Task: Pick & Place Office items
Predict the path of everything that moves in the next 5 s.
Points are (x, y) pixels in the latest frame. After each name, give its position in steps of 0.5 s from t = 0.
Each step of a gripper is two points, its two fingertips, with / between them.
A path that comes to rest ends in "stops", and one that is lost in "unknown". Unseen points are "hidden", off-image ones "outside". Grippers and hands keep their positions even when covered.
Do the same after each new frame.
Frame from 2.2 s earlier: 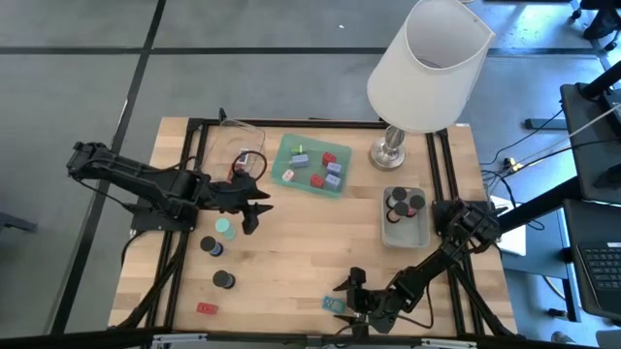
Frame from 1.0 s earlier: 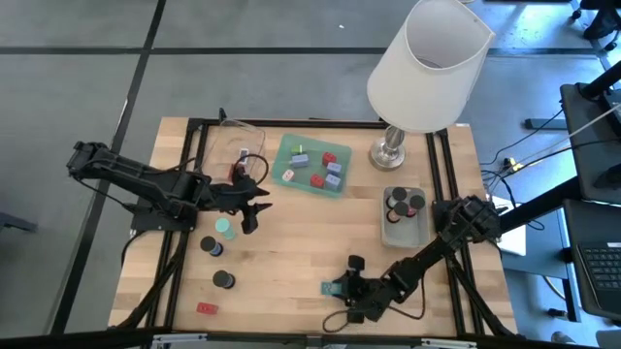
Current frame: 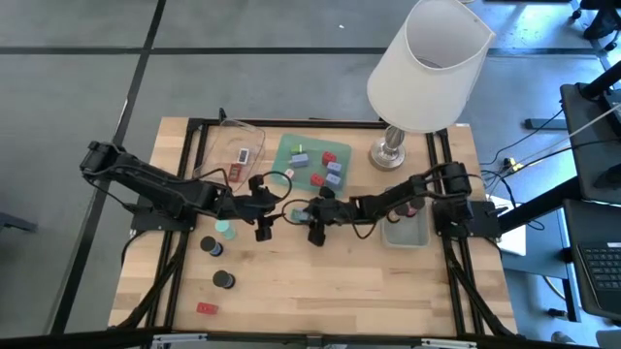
teal rectangular block: (302, 215) (302, 216) (303, 217) (302, 217) (302, 216) (302, 216) (300, 211) (266, 168) hidden hidden hidden
robot's left gripper: (283, 200)/(286, 214) (283, 200)/(286, 213) (284, 202)/(286, 218) (294, 207)/(295, 223) (309, 208)/(306, 223) (306, 212)/(305, 225) (306, 212)/(307, 220) (270, 163)/(276, 170) (236, 151)/(245, 155) (230, 162)/(239, 165) (231, 164)/(240, 167)
robot's right gripper: (301, 222)/(304, 212) (301, 219)/(306, 209) (305, 220)/(311, 204) (339, 232)/(344, 214) (354, 244)/(358, 227) (351, 236)/(358, 218) stops

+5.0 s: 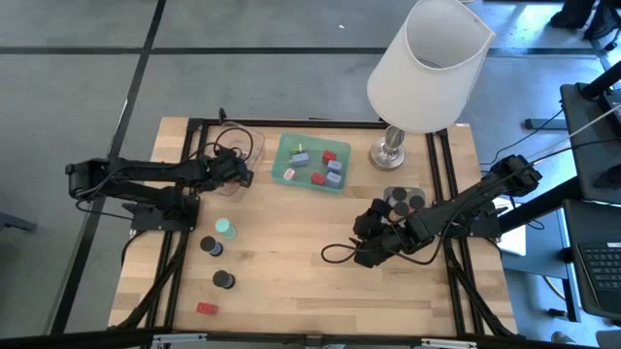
robot's left gripper: (231, 164)/(240, 167) (237, 158)/(247, 163) (265, 184)/(270, 194) (249, 245)/(249, 257) (255, 230)/(257, 243) (255, 233)/(256, 246) (257, 226)/(257, 241) (236, 217)/(239, 238) (221, 215)/(227, 234) stops

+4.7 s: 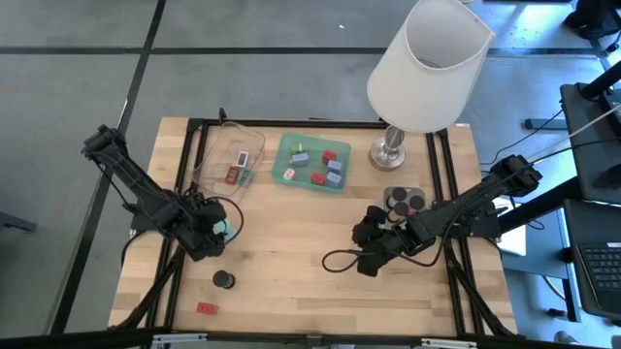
mint green bottle: (225, 228) (225, 228) (225, 228) (225, 228) (224, 229) (223, 228) (222, 227) (260, 232) (295, 222) hidden hidden
robot's left gripper: (219, 215)/(227, 234) (218, 214)/(228, 231) (218, 215)/(229, 232) (217, 217)/(229, 232) (220, 221)/(229, 234) (222, 222)/(231, 233) (224, 223)/(231, 232) (254, 222)/(260, 232) (296, 211)/(301, 222) (312, 211)/(316, 223) (312, 210)/(316, 222)

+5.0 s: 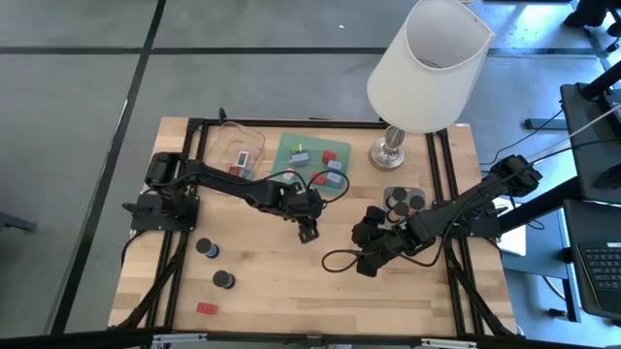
mint green bottle: hidden (311, 217) (311, 218) (311, 218) (311, 218) (311, 218) (311, 218) (311, 218) (311, 220) (351, 206) (390, 220)
robot's left gripper: (312, 210)/(316, 222) (310, 203)/(315, 217) (283, 182)/(290, 195) (264, 187)/(272, 199) (260, 187)/(268, 199) stops
robot's right gripper: (349, 250)/(353, 231) (348, 250)/(352, 231) (330, 236)/(337, 217) (317, 236)/(321, 216) (308, 222)/(312, 203) (302, 222)/(306, 200) (303, 223)/(307, 202) (305, 223)/(308, 204) (305, 222)/(308, 211) (340, 205)/(346, 194) (383, 215)/(393, 207)

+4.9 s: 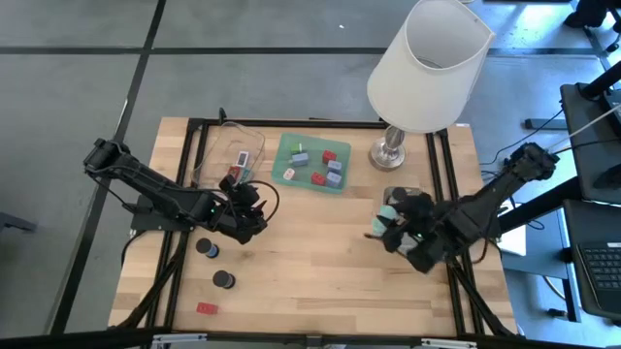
mint green bottle: (384, 220) (412, 221) stops
robot's left gripper: (258, 190)/(266, 201) (258, 190)/(266, 201) (258, 190)/(267, 201) (258, 189)/(267, 200) (258, 190)/(267, 201) (259, 189)/(267, 200) (269, 224)/(272, 237) (259, 266)/(253, 279) (242, 287)/(233, 301) (236, 285)/(228, 300) (245, 277)/(238, 293)
robot's right gripper: (377, 214)/(386, 205) (404, 218)/(416, 212) (411, 217)/(423, 213) (407, 215)/(419, 211) (407, 216)/(420, 211) (412, 221)/(431, 214) (381, 236)/(393, 221) (374, 235)/(385, 217) (375, 244)/(386, 229) (376, 259)/(387, 245) (381, 272)/(392, 258)

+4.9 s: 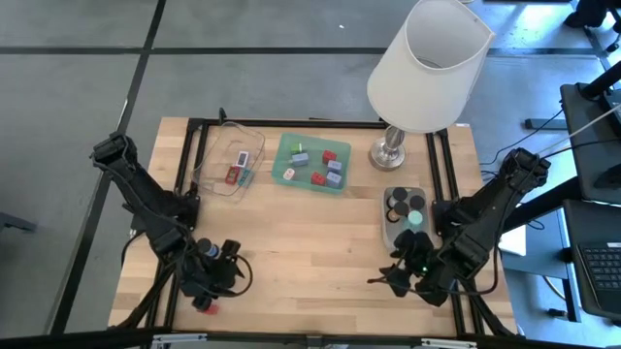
purple bottle with black cap: (224, 279) (224, 279) (224, 279) (224, 279) (235, 272) (263, 254) (299, 238) (327, 226) stops
robot's left gripper: (244, 278)/(237, 293) (238, 275)/(232, 293) (232, 263)/(225, 288) (228, 265)/(223, 290) (227, 270)/(223, 286) (264, 240)/(266, 255) (313, 227)/(315, 240) (323, 222)/(325, 236) stops

